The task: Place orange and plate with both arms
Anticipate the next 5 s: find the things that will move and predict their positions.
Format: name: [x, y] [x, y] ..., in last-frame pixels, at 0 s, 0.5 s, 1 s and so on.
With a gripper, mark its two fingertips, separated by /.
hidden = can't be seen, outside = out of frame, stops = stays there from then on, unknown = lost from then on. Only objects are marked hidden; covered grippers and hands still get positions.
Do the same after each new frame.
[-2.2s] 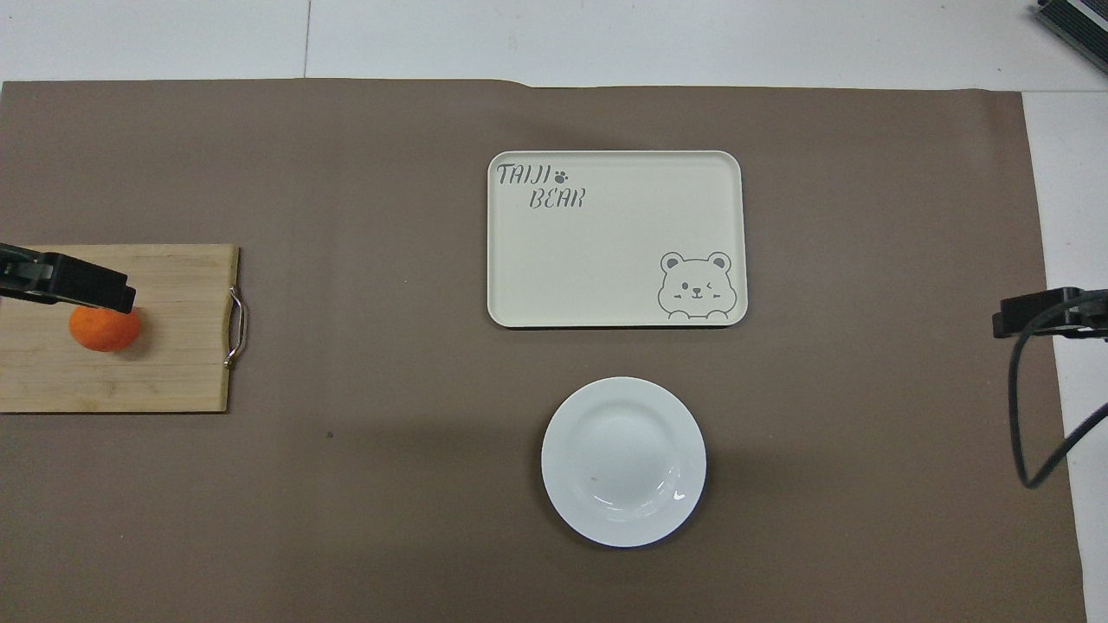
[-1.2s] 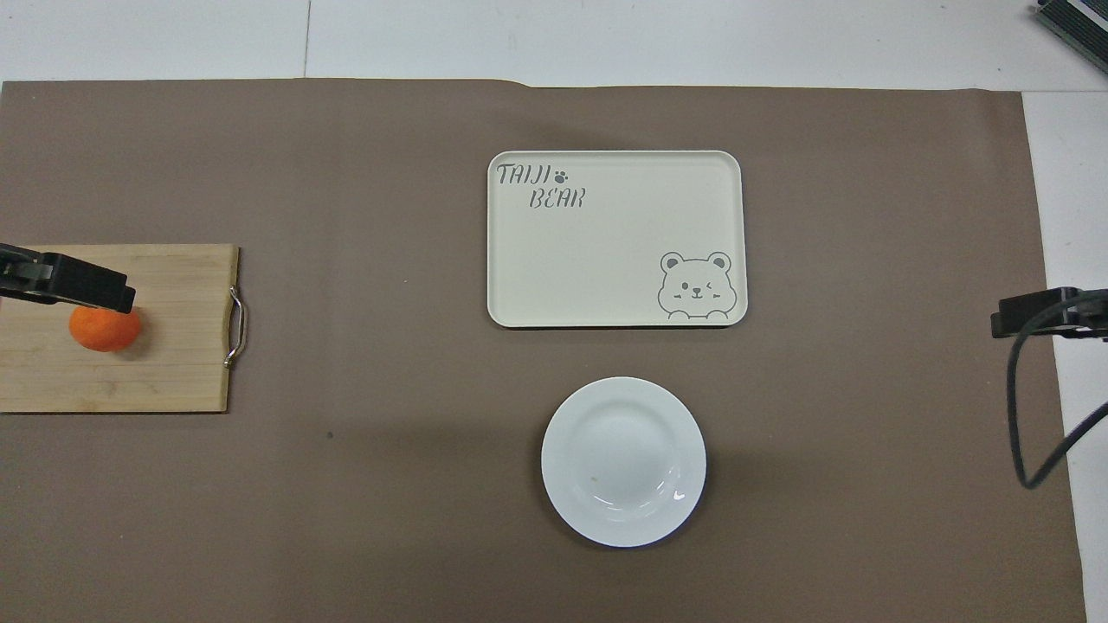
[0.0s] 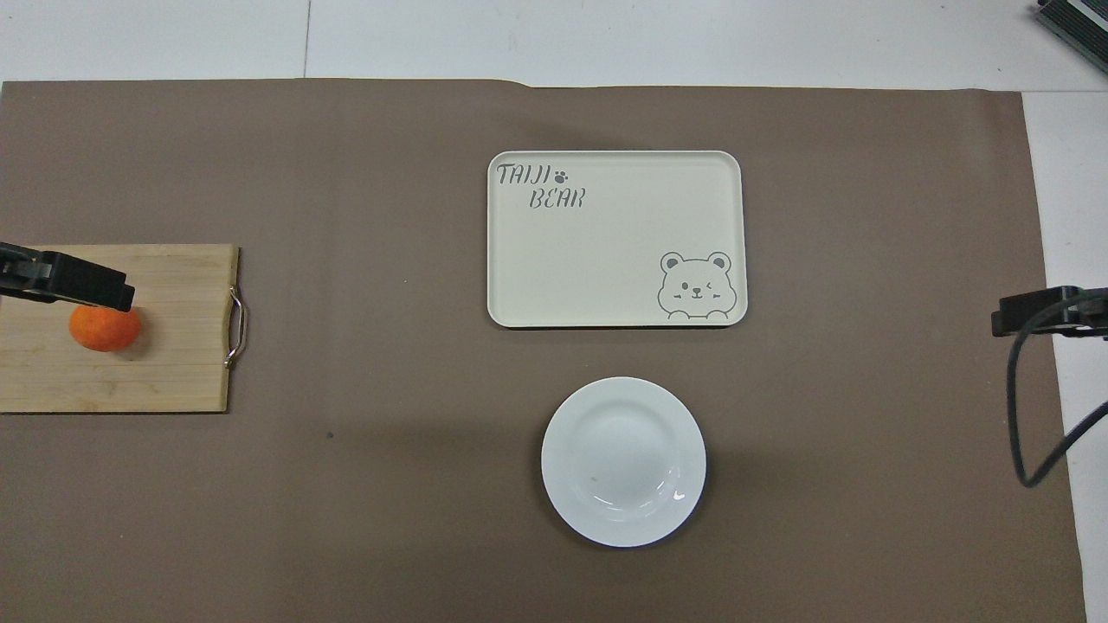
orange: [104, 324] [104, 324] [104, 324] [104, 324] [104, 324] [104, 324] [104, 324] [104, 324] [104, 323] [99, 317] [122, 310]
robot's left gripper: [118, 297]/[14, 284] [117, 297]/[14, 284] [117, 297]/[14, 284] [102, 295]/outside [67, 276]/outside [61, 277]/outside [99, 296]/[27, 284] [121, 306]/[57, 296] [129, 317]/[73, 308] [122, 308]/[71, 299] [167, 301]/[113, 287]
robot's right gripper: [1105, 330]/[1002, 325] [1056, 325]/[954, 328] [1015, 328]/[922, 329] stops

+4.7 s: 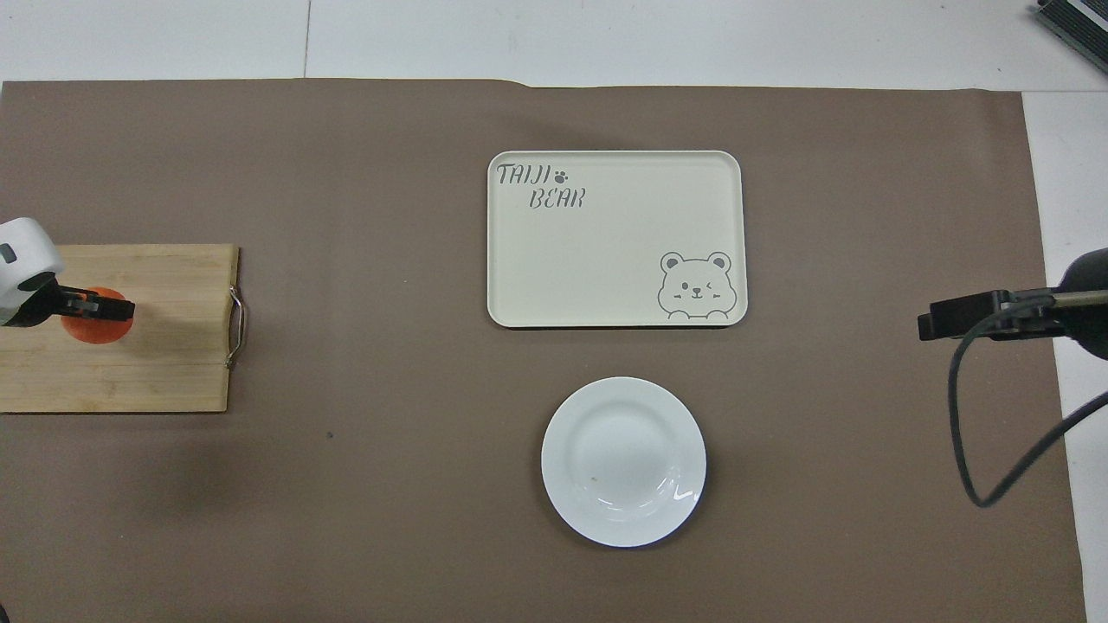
orange: [97, 315] [133, 308] [309, 320] [341, 325] hidden hidden [627, 453] hidden [627, 453] stops
robot's left gripper: [126, 303]/[74, 291] [210, 298]/[155, 283] [368, 317]/[314, 301] [542, 369]/[489, 353] [635, 439]/[583, 420] [653, 457]/[605, 437] [659, 461]/[600, 438] [660, 453]/[598, 429] [572, 375]/[507, 356] [428, 310]/[355, 290] [295, 269]/[205, 247]

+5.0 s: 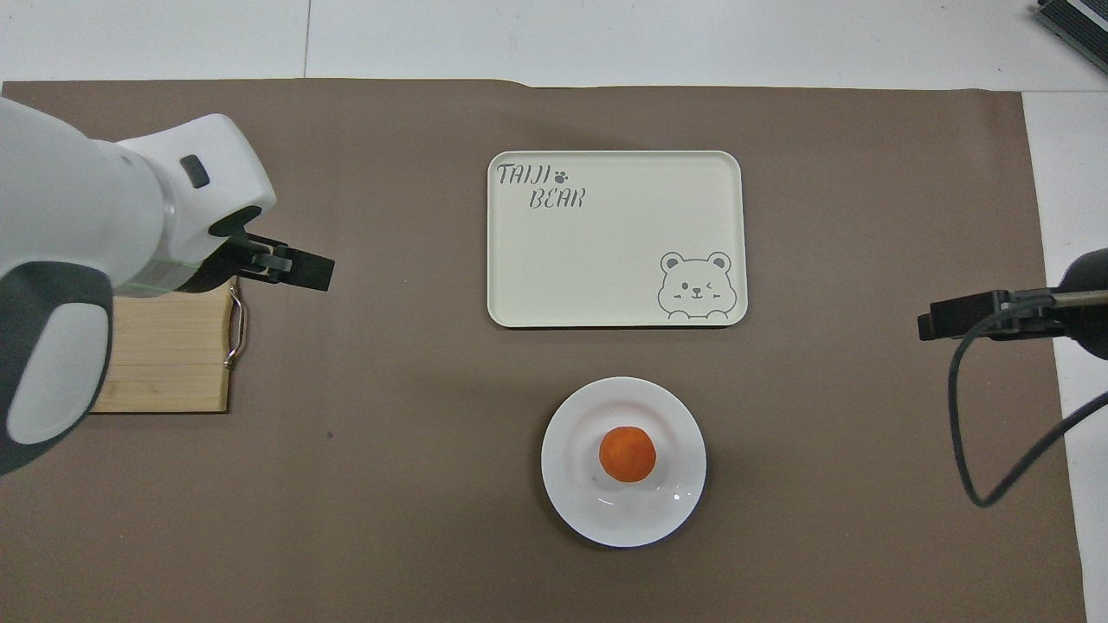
robot's left gripper: [287, 268]/[196, 246] [186, 270]/[88, 252] [180, 278]/[85, 264] [168, 283]/[68, 272] [157, 282]/[58, 273] stops
robot's right gripper: [1019, 328]/[926, 328] [1019, 328]/[926, 328] [1019, 328]/[926, 328] [1019, 328]/[926, 328] [1019, 328]/[926, 328] [1018, 330]/[925, 330] [989, 368]/[914, 357] [815, 395]/[773, 392] [729, 413]/[704, 422] [693, 424]/[670, 435] [676, 432]/[671, 435]

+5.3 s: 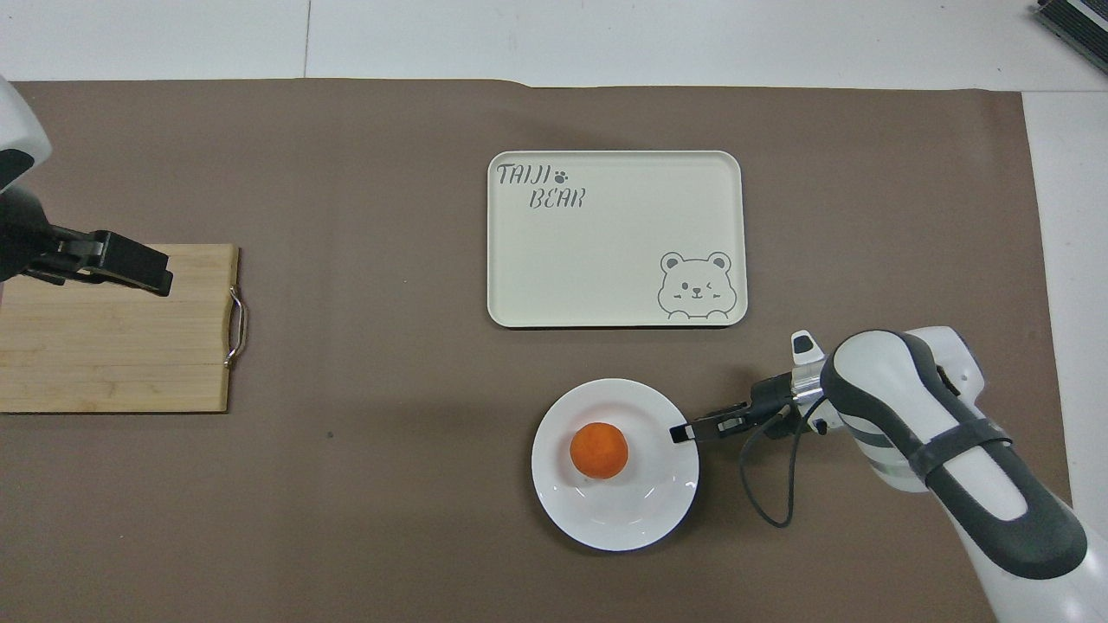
orange: [599, 450] [604, 463] [634, 420] [627, 302] [601, 239] [595, 218] [584, 223] [593, 260] [603, 270] [610, 268] [612, 267]
white plate: [615, 464] [613, 473] [634, 426] [632, 315] [611, 256] [605, 235] [603, 230] [608, 237] stops
robot's right gripper: [673, 434]/[672, 434] [670, 444]/[669, 444] [698, 392]/[697, 392] [704, 298]/[703, 297] [669, 250]/[668, 249] [672, 235]/[670, 235] [667, 238]/[665, 237] [679, 251]/[665, 245] [737, 249]/[700, 237] [792, 245]/[741, 243] [894, 272]/[823, 279]

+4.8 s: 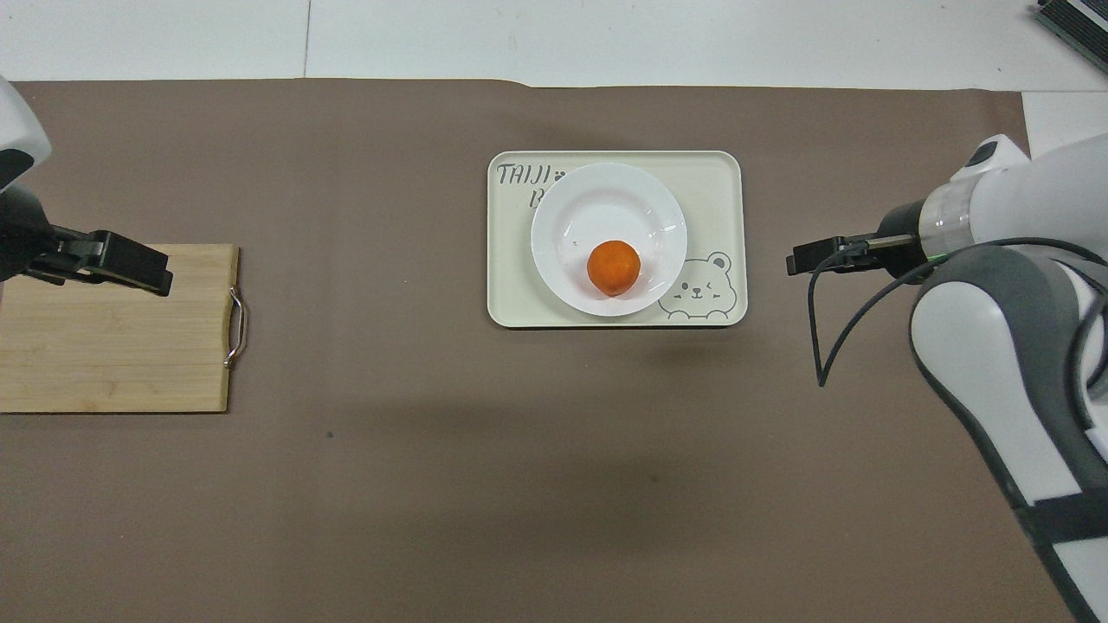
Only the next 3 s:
robot's right gripper: [853, 261]/[789, 263] [950, 273]/[869, 281] [1011, 259]/[917, 266] [1013, 269]/[918, 270] [1005, 274]/[912, 274] [994, 283]/[903, 280] [994, 283]/[902, 280]

